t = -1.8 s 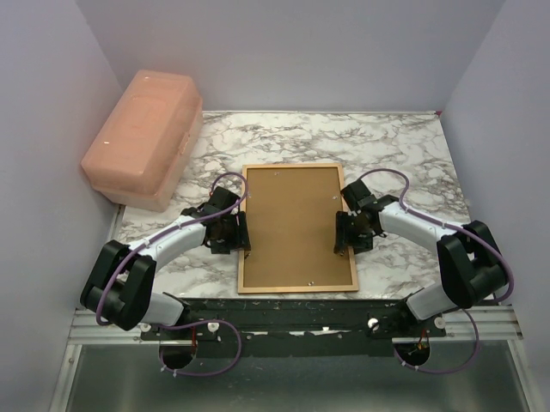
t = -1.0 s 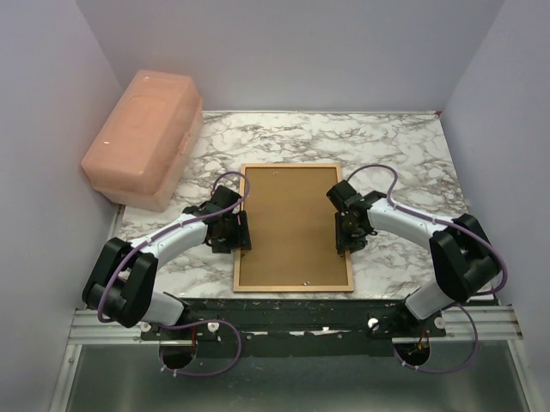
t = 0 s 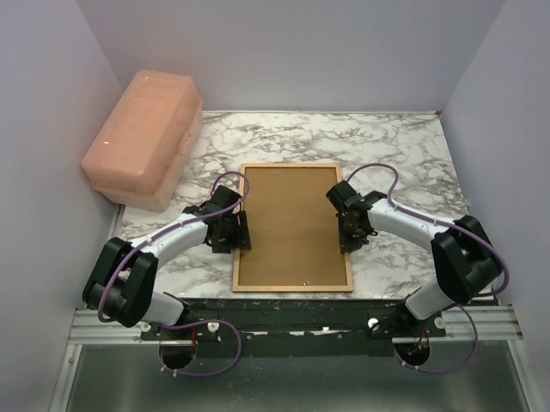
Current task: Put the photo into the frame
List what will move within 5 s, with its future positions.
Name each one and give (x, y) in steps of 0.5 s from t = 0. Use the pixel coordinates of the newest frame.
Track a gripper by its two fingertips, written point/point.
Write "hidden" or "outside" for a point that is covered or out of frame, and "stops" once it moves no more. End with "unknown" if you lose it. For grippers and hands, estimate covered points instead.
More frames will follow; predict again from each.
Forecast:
wooden picture frame with photo: (291, 222) (291, 222) (291, 222) (291, 221) (290, 221) (290, 221) (290, 221) (290, 221) (292, 224) (295, 228) (298, 233)
robot's left gripper: (231, 250)/(249, 246) (229, 249)/(248, 244) (229, 247)/(247, 243) (228, 248)/(247, 244) (228, 248)/(246, 244) (226, 245)/(245, 240) (222, 250)/(241, 246) (233, 251)/(245, 250) (237, 251)/(241, 251) (245, 257)/(259, 257) (244, 262)/(265, 261)
robot's right gripper: (347, 250)/(348, 250) (323, 233)/(351, 237) (321, 201)/(346, 207) (326, 195)/(346, 200) (333, 195)/(341, 197) (337, 195)/(343, 196) (330, 202)/(352, 207) (329, 217)/(351, 223) (330, 221)/(352, 226) (330, 224)/(351, 230) (334, 237)/(357, 245)

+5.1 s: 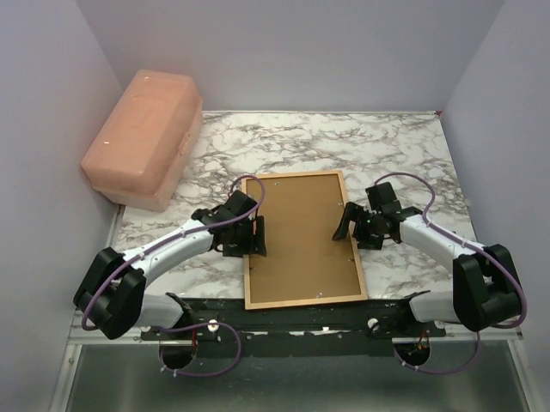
wooden picture frame with photo: (299, 233) (299, 233) (298, 233) (298, 233) (296, 233) (296, 233) (297, 231) (303, 228) (311, 226) stops
robot's left gripper: (243, 254)/(265, 253) (238, 223)/(259, 219) (235, 208)/(252, 204) (240, 204)/(248, 202) (242, 204)/(244, 203) (230, 216)/(251, 211) (244, 252)/(265, 248) (282, 276)/(304, 274) (292, 272)/(311, 270) (259, 237)/(276, 230) (232, 218)/(254, 212)
robot's right gripper: (334, 237)/(357, 245) (333, 234)/(355, 242) (332, 233)/(355, 242) (331, 233)/(354, 241) (331, 232)/(353, 240) (330, 231)/(353, 240) (324, 217)/(346, 225) (320, 185)/(344, 191) (341, 186)/(368, 194) (356, 233)/(383, 246) (364, 260)/(382, 272)

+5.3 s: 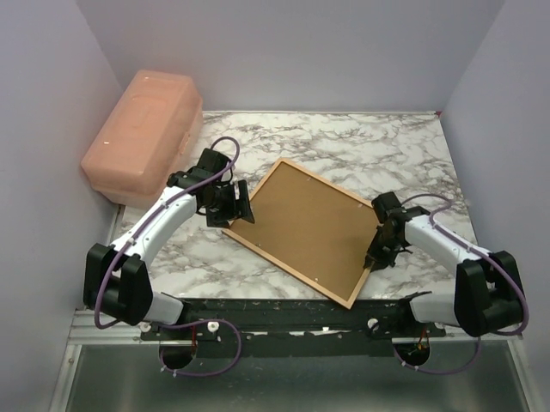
wooden picture frame with photo: (313, 226) (304, 205) (302, 203) (300, 211) (298, 222) (297, 228) (297, 228) (297, 228) (297, 228) (297, 226) (295, 212)
robot's left gripper: (230, 225)/(253, 219) (216, 214)/(237, 206) (218, 214)/(239, 206) (228, 227)/(248, 220) (228, 267)/(251, 261) (223, 248)/(246, 242) (225, 247)/(235, 245) (225, 247)/(229, 246) (223, 241)/(241, 237) stops
robot's right gripper: (368, 266)/(370, 268) (370, 229)/(372, 229) (359, 221)/(377, 224) (349, 213)/(368, 218) (349, 222)/(368, 227) (349, 227)/(368, 232) (348, 227)/(367, 232) (347, 226)/(368, 232) (347, 215)/(370, 222) (355, 215)/(369, 219) (362, 212)/(364, 212)

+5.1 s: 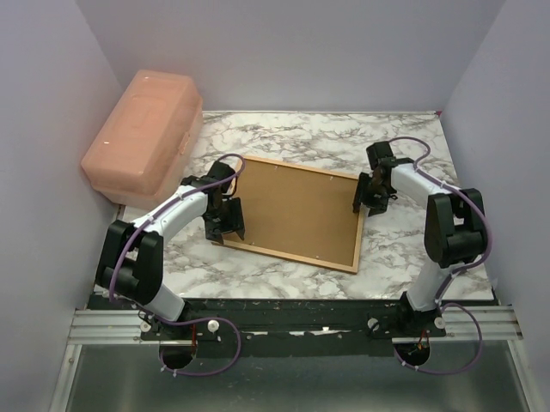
wooden picture frame with photo: (295, 209) (295, 209) (295, 209) (294, 205) (293, 196) (290, 192) (287, 190) (283, 185) (272, 180) (258, 179) (256, 179)
robot's left gripper: (224, 241)/(243, 237) (221, 226)/(246, 221) (237, 218)/(266, 223) (253, 219)/(280, 234) (280, 219)/(303, 243) (300, 221)/(314, 250) (299, 215)/(309, 239) (297, 220)/(298, 226) (289, 210)/(292, 217) (271, 205)/(276, 212) (266, 207)/(271, 214)
robot's right gripper: (356, 209)/(370, 214) (351, 224)/(370, 232) (352, 250)/(362, 255) (355, 253)/(356, 253) (355, 238)/(357, 239) (354, 233)/(356, 234) (352, 228)/(354, 229) (347, 215)/(349, 217) (340, 175)/(361, 183) (357, 147)/(380, 137) (333, 178)/(345, 139)

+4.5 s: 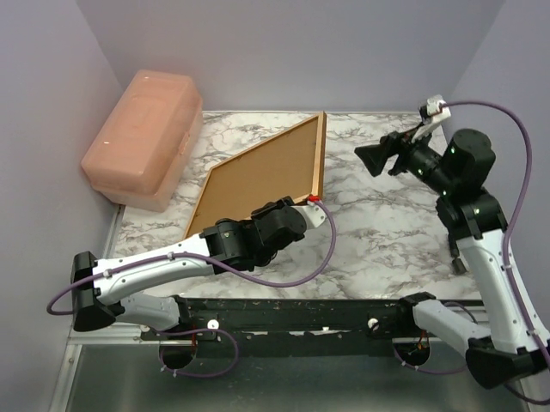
wooden picture frame with photo: (258, 179) (256, 179) (256, 179) (256, 179) (253, 187) (247, 189) (252, 189) (272, 182) (295, 182) (301, 192) (300, 200)
robot's left gripper: (271, 205)/(276, 212) (266, 207)/(271, 214) (264, 208)/(269, 215) (263, 208)/(268, 215) (254, 195)/(267, 211) (241, 172)/(274, 198) (241, 163)/(279, 188) (262, 183)/(296, 198) (258, 224)/(286, 223) (248, 241)/(275, 233) (246, 241)/(272, 231)
robot's right gripper: (357, 148)/(380, 137) (333, 178)/(344, 139) (313, 179)/(308, 140) (297, 194)/(289, 168) (297, 190)/(294, 180) (298, 192)/(295, 182) (308, 185)/(307, 175) (329, 167)/(334, 163) (359, 187)/(363, 190) (362, 212)/(364, 217) (363, 228)/(366, 240)

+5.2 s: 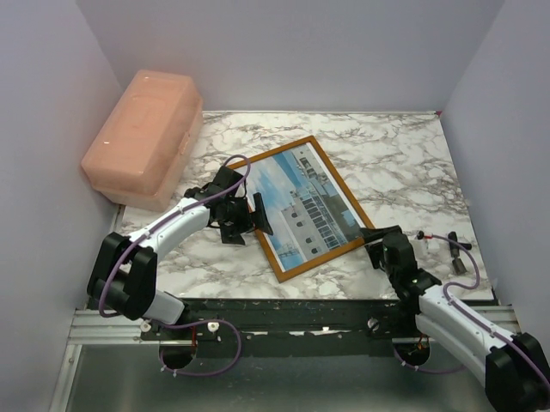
wooden picture frame with photo: (300, 203) (300, 203) (300, 203) (300, 203) (302, 202) (313, 206) (308, 204) stops
robot's left gripper: (245, 241)/(271, 232) (242, 245)/(269, 235) (243, 233)/(269, 223) (243, 226)/(267, 215) (249, 213)/(272, 202) (271, 176)/(295, 170) (262, 182)/(289, 178) (242, 201)/(271, 197) (243, 254)/(268, 242) (254, 254)/(276, 240) (255, 247)/(277, 232)
robot's right gripper: (364, 228)/(368, 244) (346, 221)/(364, 239) (335, 202)/(362, 210) (343, 207)/(368, 216) (336, 224)/(360, 231) (307, 270)/(332, 275) (299, 263)/(323, 267) (294, 215)/(317, 221) (340, 160)/(362, 171) (344, 161)/(365, 170) (348, 176)/(369, 186)

